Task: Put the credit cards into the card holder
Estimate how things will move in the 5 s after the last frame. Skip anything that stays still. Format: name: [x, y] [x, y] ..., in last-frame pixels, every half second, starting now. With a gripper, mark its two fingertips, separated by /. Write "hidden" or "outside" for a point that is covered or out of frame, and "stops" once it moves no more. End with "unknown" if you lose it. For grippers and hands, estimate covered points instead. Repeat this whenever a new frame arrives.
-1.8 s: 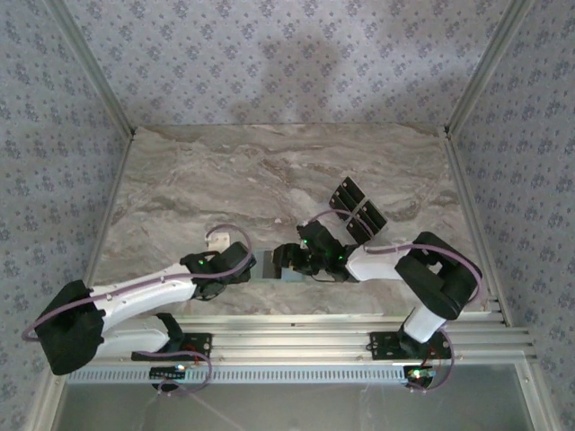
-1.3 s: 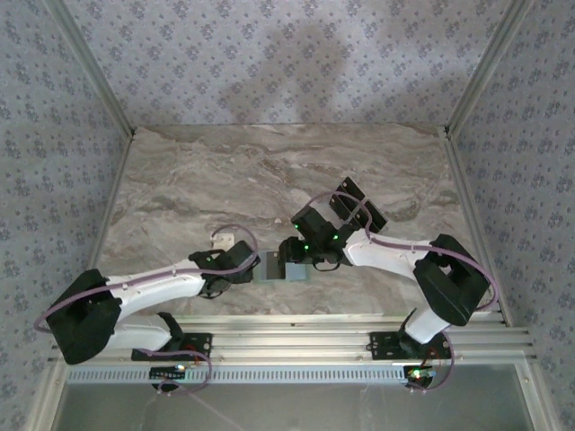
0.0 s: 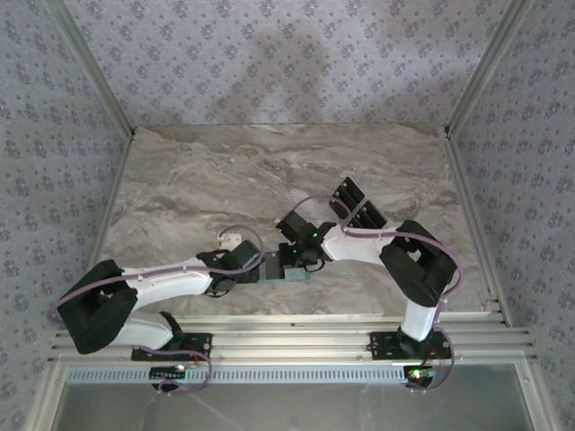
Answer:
robot's right gripper: [286, 261]/[287, 261] [281, 263]/[281, 263] [278, 264]/[279, 263] [289, 263]/[290, 263] [281, 261]/[281, 261] [281, 265]/[281, 265] [278, 266]/[278, 265] [276, 264]/[277, 264] [286, 252]/[296, 252] [288, 254]/[299, 253] [287, 258]/[298, 257]

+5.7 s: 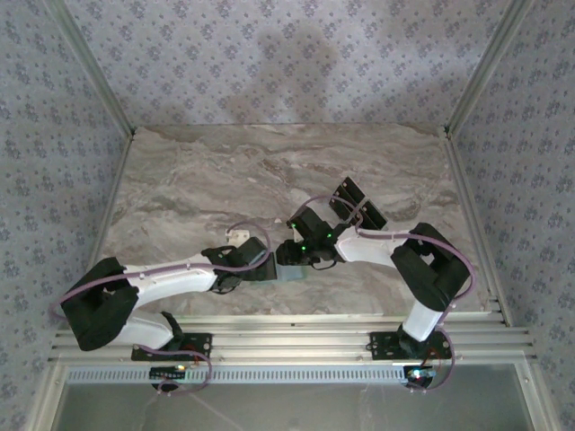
robot's left gripper: [225, 263]/[257, 263] [227, 263]/[258, 263] [227, 262]/[259, 262] [236, 262]/[268, 264] [243, 266]/[274, 270] [244, 266]/[276, 270] [243, 267]/[275, 270] [244, 267]/[275, 270] [244, 267]/[275, 270] [241, 265]/[273, 268] [218, 263]/[250, 260]
robot's right gripper: [280, 259]/[290, 259] [281, 251]/[293, 250] [284, 257]/[296, 255] [277, 257]/[289, 255] [277, 256]/[288, 255] [276, 256]/[287, 255] [280, 250]/[291, 250] [287, 252]/[299, 252] [282, 256]/[293, 256] [277, 259]/[288, 259] [260, 260]/[272, 259]

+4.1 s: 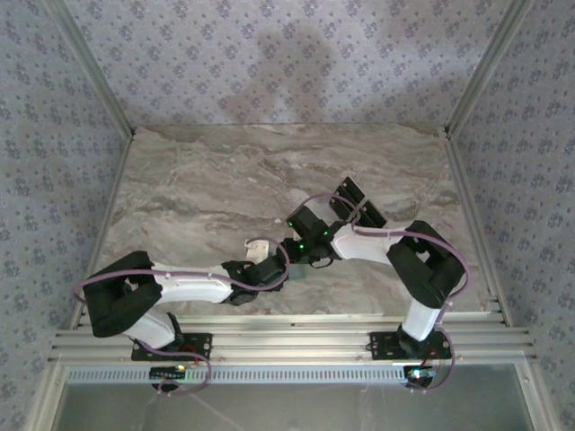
robot's left gripper: [244, 267]/[275, 270] [237, 263]/[270, 266] [216, 263]/[249, 260] [214, 264]/[246, 261] [220, 260]/[253, 258] stops
robot's right gripper: [280, 257]/[292, 257] [275, 257]/[286, 257] [257, 261]/[269, 260] [249, 263]/[261, 261] [299, 214]/[312, 213] [350, 226]/[364, 225] [356, 227]/[370, 224] [357, 227]/[369, 224] [356, 230]/[366, 227] [355, 229]/[360, 228] [356, 229]/[359, 228]

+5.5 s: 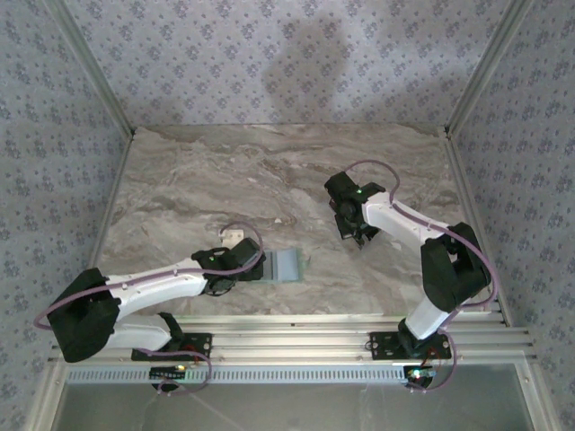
black credit card: [358, 232] [358, 232] [358, 232] [358, 231] [358, 231] [358, 231] [353, 233] [328, 241] [303, 249] [290, 259] [292, 260]
robot's right gripper: [357, 229]/[358, 229] [356, 229]/[358, 228] [355, 229]/[360, 228] [353, 233]/[359, 232] [353, 232]/[359, 231] [356, 231]/[356, 230] [356, 221]/[356, 221] [331, 218]/[331, 218] [295, 245]/[295, 245] [294, 255]/[294, 256] [297, 257]/[297, 257]

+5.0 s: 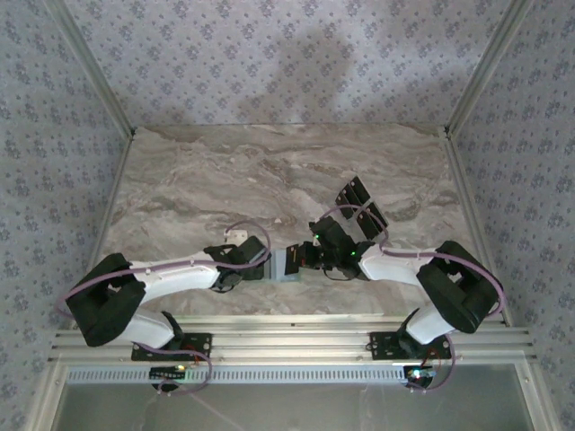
black credit card: [292, 260] [291, 260] [295, 258] [299, 257] [288, 254] [279, 256] [277, 258] [276, 259] [276, 261] stops
robot's right gripper: [297, 257]/[297, 257] [297, 257]/[297, 257] [298, 256]/[298, 256] [303, 254]/[303, 254] [293, 252]/[293, 252] [283, 254]/[283, 254] [281, 256]/[281, 256] [281, 257]/[281, 257] [282, 259]/[282, 259] stops

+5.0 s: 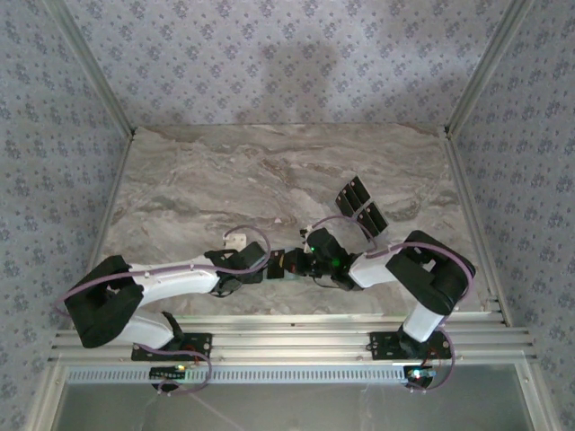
light green card holder: [271, 265] [270, 265] [268, 266] [267, 267] [267, 267] [267, 267] [267, 267] [268, 266] [271, 265] [276, 264] [284, 263]
robot's left gripper: [220, 266]/[251, 266] [219, 266]/[251, 266] [218, 266]/[250, 266] [208, 265]/[241, 264] [200, 269]/[233, 268] [199, 274]/[231, 272] [200, 275]/[232, 272] [200, 276]/[233, 273] [200, 275]/[233, 273] [206, 272]/[239, 269] [216, 265]/[249, 264]
robot's right gripper: [282, 262]/[282, 262] [280, 263]/[280, 263] [275, 262]/[276, 262] [273, 262]/[274, 262] [276, 262]/[276, 263] [276, 262]/[277, 262] [276, 262]/[276, 262] [270, 262]/[272, 263] [268, 260]/[277, 263] [285, 255]/[296, 258] [298, 253]/[306, 253]

